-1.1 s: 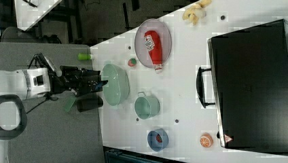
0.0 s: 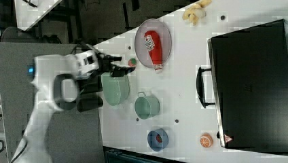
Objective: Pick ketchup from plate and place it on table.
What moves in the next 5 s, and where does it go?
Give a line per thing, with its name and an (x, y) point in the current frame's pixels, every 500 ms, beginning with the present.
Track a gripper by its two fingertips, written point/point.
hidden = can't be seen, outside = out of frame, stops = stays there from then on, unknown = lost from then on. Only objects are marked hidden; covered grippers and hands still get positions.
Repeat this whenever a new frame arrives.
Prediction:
red ketchup bottle: (154, 50) (154, 50) (154, 49) (153, 47) (153, 45) (151, 44) (140, 46) (143, 58) (155, 77) (164, 90) (170, 93)
black robot gripper: (135, 68)/(122, 59) (149, 62)/(140, 56) (162, 56)/(157, 54) (161, 53)/(157, 51) (161, 50)/(157, 49) (159, 48)/(155, 47) (148, 51)/(143, 50) (150, 64)/(145, 63) (161, 84)/(155, 82) (167, 96)/(161, 93) (166, 95)/(156, 89)

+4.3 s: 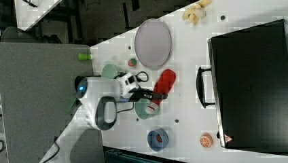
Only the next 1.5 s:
red ketchup bottle: (162, 89) (168, 92) (174, 95) (176, 96)
black robot gripper: (167, 96)/(162, 94) (166, 96)/(158, 90) (166, 95)/(154, 86) (147, 96)/(135, 83)

